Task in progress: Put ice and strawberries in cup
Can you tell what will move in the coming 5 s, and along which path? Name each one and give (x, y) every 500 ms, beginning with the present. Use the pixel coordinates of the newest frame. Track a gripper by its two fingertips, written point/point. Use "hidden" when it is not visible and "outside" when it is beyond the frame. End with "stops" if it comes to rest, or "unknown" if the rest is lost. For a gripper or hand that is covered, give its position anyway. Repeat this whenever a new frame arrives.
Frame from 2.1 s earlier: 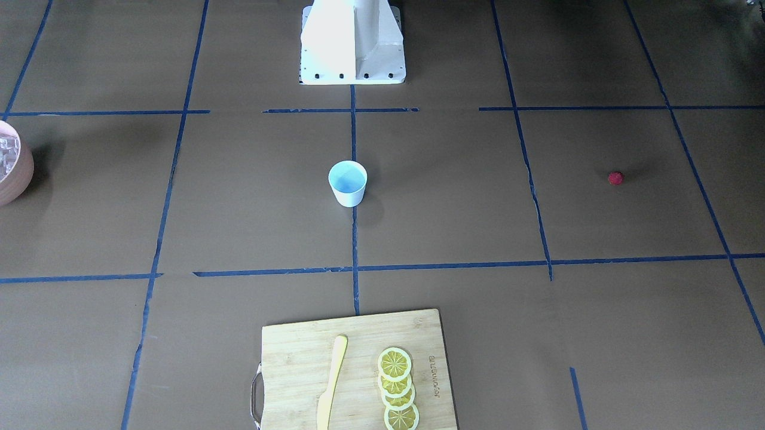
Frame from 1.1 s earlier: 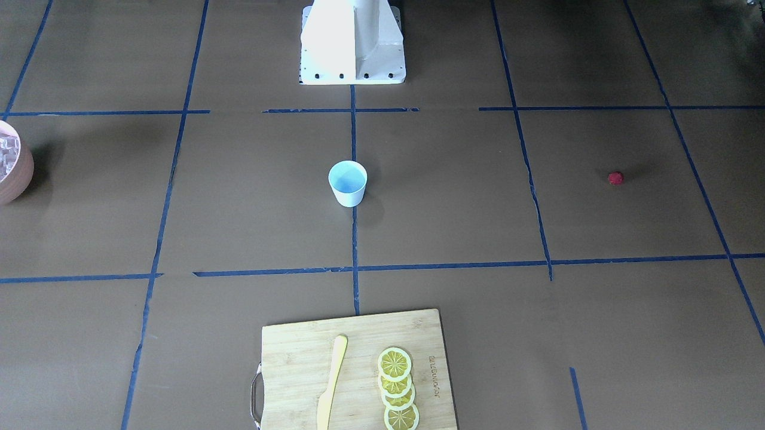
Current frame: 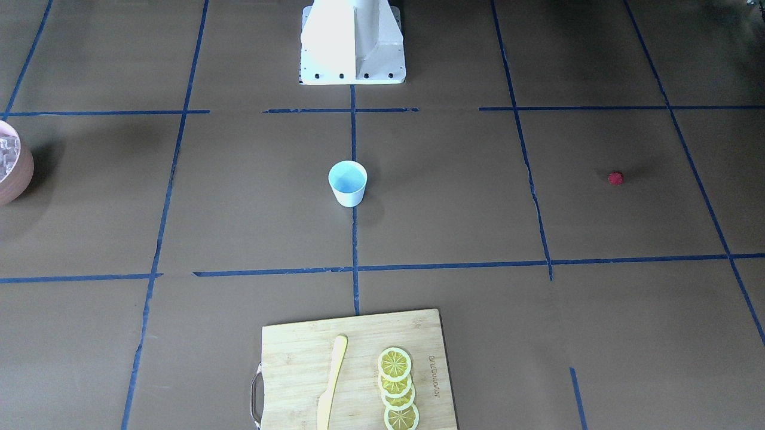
clear ice cube: hidden hidden hidden hidden hidden hidden hidden hidden hidden (101, 160) (236, 156)
left gripper: outside outside outside outside outside outside outside outside outside (97, 163)/(109, 157) (232, 160)/(243, 154)

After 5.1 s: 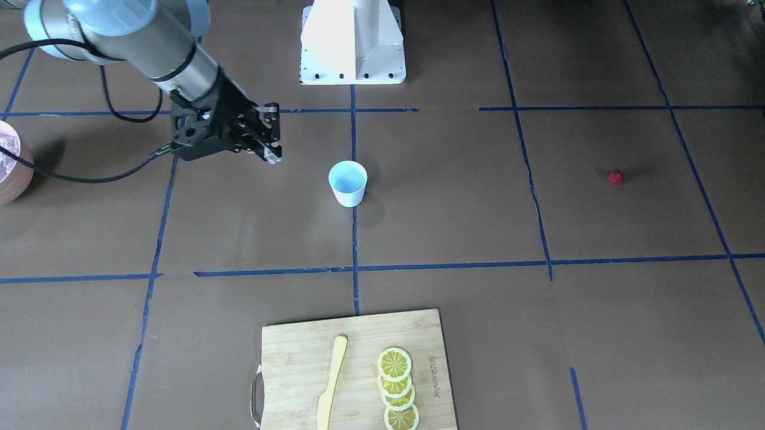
left gripper: (268, 159)/(279, 153) (296, 162)/(313, 158) (325, 165)/(346, 162) (290, 165)/(319, 164) (203, 164)/(241, 161) outside outside outside outside outside outside

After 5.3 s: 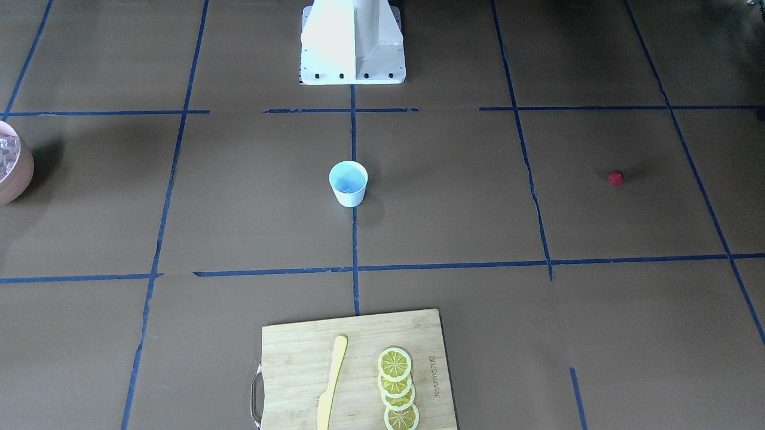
clear ice cube: hidden hidden (16, 145) (103, 148) (214, 152) (325, 157) (339, 174) (348, 187) stops
left gripper: outside outside (12, 148)/(19, 142) (99, 151)/(107, 147) (210, 155)/(219, 153) (322, 159)/(331, 159) (330, 163)/(346, 166) (321, 166)/(341, 171) (277, 167)/(300, 172) (238, 167)/(263, 173) outside

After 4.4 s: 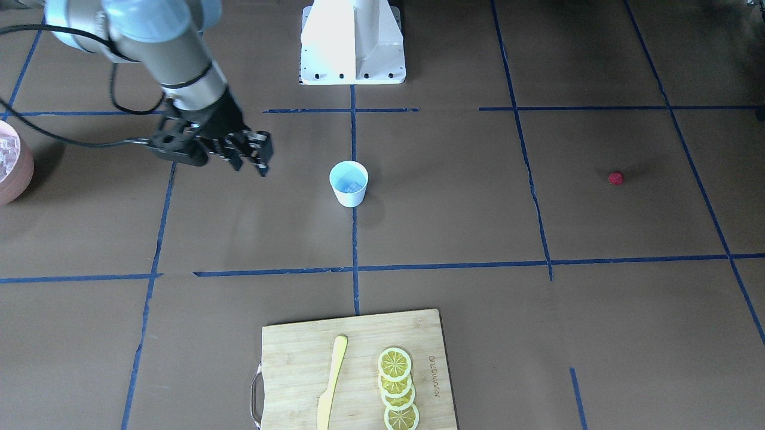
clear ice cube: hidden hidden hidden hidden hidden hidden hidden hidden hidden (84, 166) (186, 167)
left gripper: (238, 167)/(263, 173) outside outside outside outside outside outside outside outside (76, 165)/(93, 161) (180, 166)/(195, 163)

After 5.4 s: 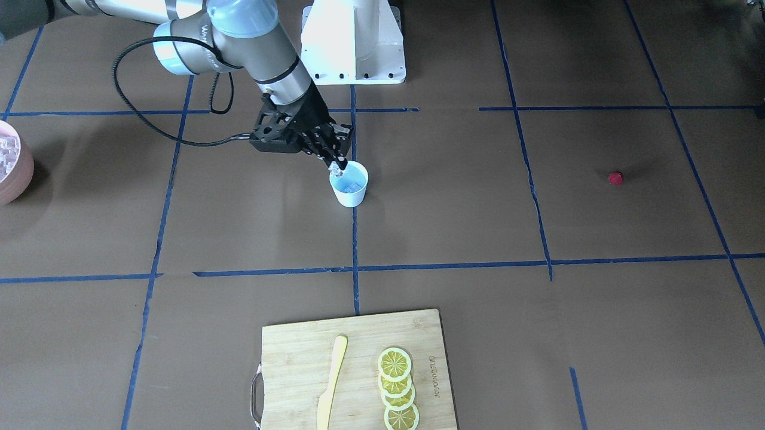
clear ice cube: (336, 168) (340, 173) (344, 178) (348, 183) stops
red strawberry: (614, 178) (614, 178) (614, 178) (614, 178) (614, 178) hidden hidden hidden hidden (363, 167) (356, 176)
left gripper: (331, 167)/(343, 165) (305, 164)/(326, 164) (279, 160)/(309, 163) (252, 157)/(292, 162) (105, 152)/(148, 154) (71, 152)/(114, 152) (61, 153)/(104, 152) (43, 161)/(87, 160) (24, 170)/(69, 170) (7, 178)/(53, 178) (4, 178)/(49, 180)
right gripper: outside outside outside (673, 150)/(716, 158) (619, 177)/(651, 182) (609, 182)/(631, 185) (607, 183)/(621, 184) (526, 178)/(540, 180) (436, 173)/(450, 175) (355, 169)/(371, 171) (349, 172)/(371, 175)

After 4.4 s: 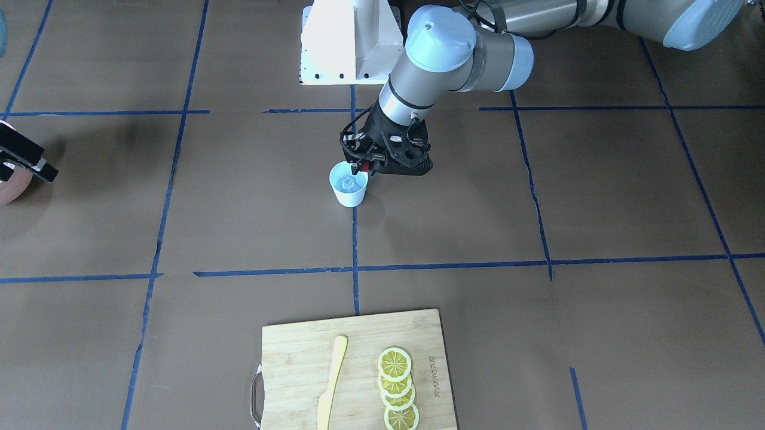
red strawberry: (363, 166) (357, 175) (350, 183) (345, 190) stops
right gripper: (356, 168)/(371, 171) (350, 172)/(371, 175) (344, 175)/(371, 179) (386, 181)/(418, 185) (567, 191)/(601, 199) outside outside outside outside outside outside

